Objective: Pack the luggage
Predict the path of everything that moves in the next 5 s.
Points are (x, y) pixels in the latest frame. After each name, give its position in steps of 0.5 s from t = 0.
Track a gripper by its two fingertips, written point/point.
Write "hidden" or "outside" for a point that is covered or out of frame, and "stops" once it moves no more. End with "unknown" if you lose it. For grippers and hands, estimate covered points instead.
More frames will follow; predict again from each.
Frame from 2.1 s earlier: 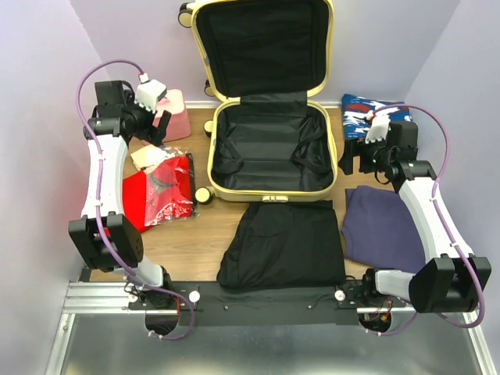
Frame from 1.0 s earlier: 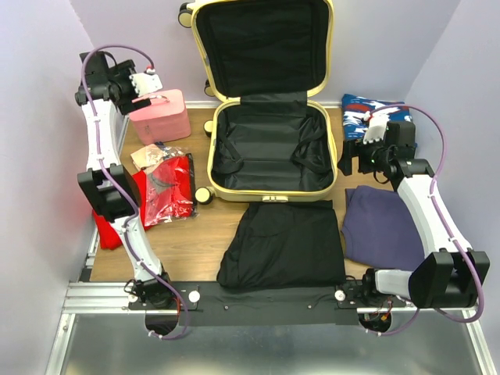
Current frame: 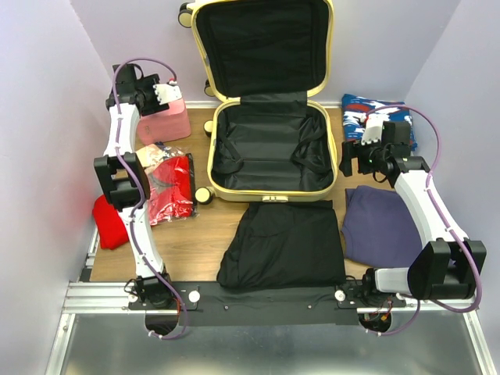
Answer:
pink vanity case: (162, 117) (168, 97) (176, 73) (230, 69) (249, 104) (245, 118) (248, 131) (242, 136) (226, 137) (215, 135) (214, 135)
yellow suitcase with black lining: (267, 101) (267, 101) (267, 101) (267, 101) (267, 101) (267, 101) (267, 101) (258, 100) (237, 99) (223, 99) (222, 99)
red item in clear plastic bag: (170, 189) (170, 189) (170, 189) (170, 189) (170, 189) (170, 189) (170, 189) (164, 190) (152, 192) (145, 194) (145, 194)
robot's left gripper: (147, 87)/(153, 104) (149, 93)/(149, 93) (146, 73)/(146, 73) (194, 40)/(194, 40) (224, 95)/(224, 95) (260, 128)/(260, 128) (272, 135)/(290, 145) (277, 100)/(297, 113) (227, 95)/(245, 103) (204, 104)/(220, 108) (164, 112)/(179, 113)
robot's right gripper: (341, 166)/(365, 161) (341, 167)/(365, 161) (338, 152)/(361, 149) (326, 131)/(345, 135) (324, 133)/(342, 138) (324, 141)/(341, 147) (323, 146)/(340, 152) (316, 148)/(332, 155) (290, 135)/(305, 143) (283, 135)/(299, 140) (289, 129)/(304, 131)

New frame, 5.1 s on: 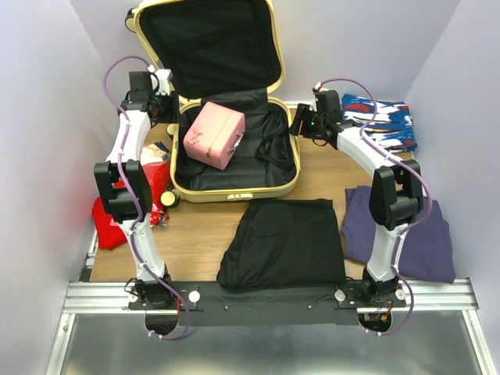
pink vanity case: (214, 135) (221, 135) (236, 135) (252, 134) stops
yellow suitcase with black lining: (222, 99) (229, 99) (247, 99) (265, 100) stops
robot's left gripper: (166, 116)/(180, 117) (179, 127)/(179, 127) (207, 125)/(207, 125) (211, 116)/(221, 119) (219, 94)/(231, 100) (222, 106)/(233, 110) (232, 116)/(239, 120) (232, 117)/(239, 120) (227, 119)/(237, 122) (230, 122)/(240, 125) (235, 125)/(240, 126)
robot's right gripper: (289, 131)/(303, 133) (293, 134)/(293, 134) (320, 136)/(320, 136) (322, 123)/(341, 126) (311, 102)/(317, 105) (284, 138)/(285, 139) (275, 143)/(276, 143) (274, 137)/(278, 138) (276, 129)/(288, 132) (265, 136)/(276, 142) (264, 135)/(272, 139)

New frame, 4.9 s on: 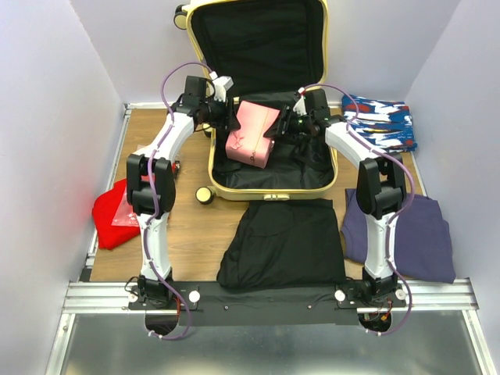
pink vanity case: (252, 134) (250, 130) (249, 128) (250, 128) (247, 128) (238, 129) (232, 129) (233, 129) (234, 130) stops
robot's left gripper: (233, 125)/(241, 126) (232, 123)/(233, 124) (229, 124)/(232, 125) (232, 129)/(237, 130) (232, 127)/(234, 127) (226, 120)/(228, 120) (228, 117)/(230, 117) (220, 91)/(225, 92) (231, 105)/(237, 106) (225, 103)/(236, 105) (214, 100)/(230, 107)
robot's right gripper: (264, 136)/(274, 141) (262, 127)/(270, 131) (261, 123)/(268, 128) (262, 124)/(269, 128) (262, 123)/(268, 128) (256, 120)/(262, 125) (244, 131)/(250, 136) (248, 132)/(253, 136) (252, 127)/(263, 134) (291, 120)/(304, 125) (285, 115)/(302, 120)

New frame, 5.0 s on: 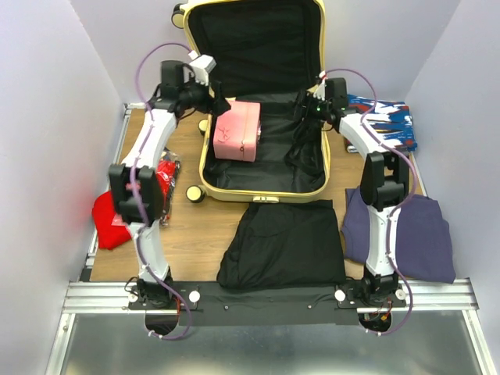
folded black garment: (285, 245) (285, 245) (285, 245) (285, 245) (285, 245) (285, 245) (286, 246) (291, 239) (299, 206) (306, 149) (300, 145)
robot's left gripper: (215, 100)/(231, 106) (212, 138)/(225, 154) (224, 200)/(237, 208) (223, 232)/(239, 229) (230, 239)/(245, 236) (239, 243)/(253, 240) (249, 244)/(249, 244) (259, 241)/(259, 241) (271, 217)/(271, 217) (291, 170)/(291, 170) (303, 165)/(303, 165)
robot's right gripper: (285, 117)/(302, 122) (308, 132)/(328, 132) (315, 209)/(335, 216) (321, 223)/(342, 236) (320, 223)/(340, 237) (319, 222)/(334, 233) (324, 231)/(324, 231) (325, 225)/(325, 225) (335, 183)/(335, 183) (323, 113)/(323, 113) (296, 108)/(296, 108)

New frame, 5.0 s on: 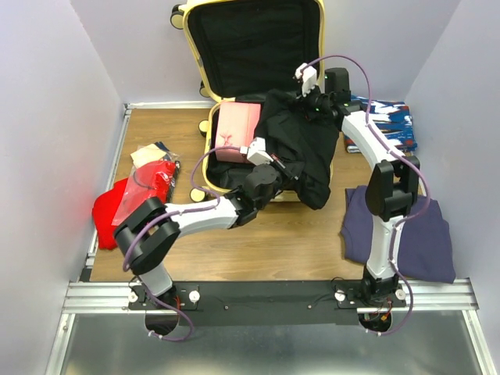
robot's left gripper: (303, 164)/(303, 164) (305, 156)/(305, 156) (298, 163)/(298, 163) (290, 159)/(306, 151) (257, 129)/(276, 131) (212, 117)/(232, 127) (182, 116)/(204, 122) (176, 115)/(198, 122) (170, 111)/(193, 119) (164, 109)/(187, 115) (163, 110)/(187, 116)
robot's right gripper: (296, 108)/(296, 108) (282, 107)/(282, 107) (277, 110)/(277, 110) (270, 113)/(283, 98) (288, 96)/(306, 77) (308, 157)/(310, 154) (300, 181)/(302, 178) (295, 141)/(302, 131) (284, 124)/(293, 121) (282, 129)/(294, 123) (274, 141)/(281, 136)

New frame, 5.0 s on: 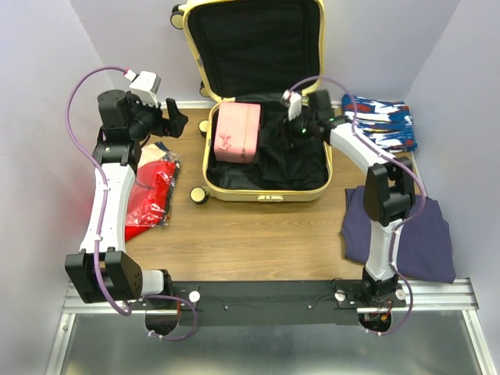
folded purple garment: (398, 234) (398, 234) (398, 234) (398, 234) (390, 234) (380, 234) (377, 235) (367, 235) (360, 236) stops
robot's left gripper: (163, 111)/(187, 117) (164, 116)/(188, 123) (225, 128)/(241, 149) (287, 183)/(292, 205) (269, 195)/(282, 210) (266, 196)/(283, 204) (258, 183)/(276, 193) (257, 197)/(274, 202) (276, 229)/(290, 230) (315, 239)/(333, 234) (301, 253)/(321, 245)
robot's right gripper: (272, 147)/(280, 142) (269, 169)/(282, 160) (344, 154)/(365, 144) (369, 232)/(386, 223) (355, 239)/(365, 223) (339, 219)/(351, 204) (379, 214)/(394, 206) (359, 213)/(364, 206) (347, 220)/(355, 207) (378, 192)/(400, 185) (401, 214)/(422, 212)

